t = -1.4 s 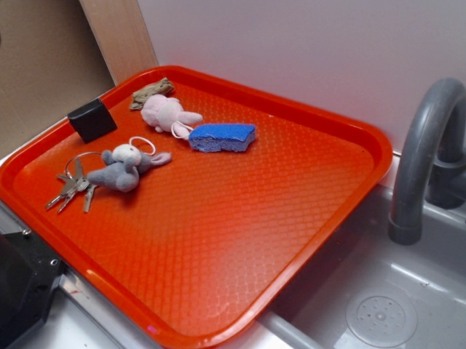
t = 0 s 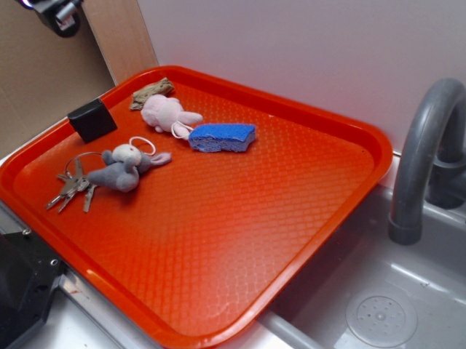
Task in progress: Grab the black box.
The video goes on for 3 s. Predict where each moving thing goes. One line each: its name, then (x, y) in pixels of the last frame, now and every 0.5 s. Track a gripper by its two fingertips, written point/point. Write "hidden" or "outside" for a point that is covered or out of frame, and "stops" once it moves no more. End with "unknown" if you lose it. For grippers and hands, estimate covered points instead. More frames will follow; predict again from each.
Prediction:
black box: (92, 121) (92, 121) (92, 121) (92, 121) (90, 120) (108, 85) (133, 6)
robot's right gripper: (34, 5)/(65, 26) (55, 33)/(82, 56) (74, 76)/(97, 100) (82, 107)/(99, 128) (75, 113)/(85, 127) (93, 83)/(107, 94) outside/(132, 2)

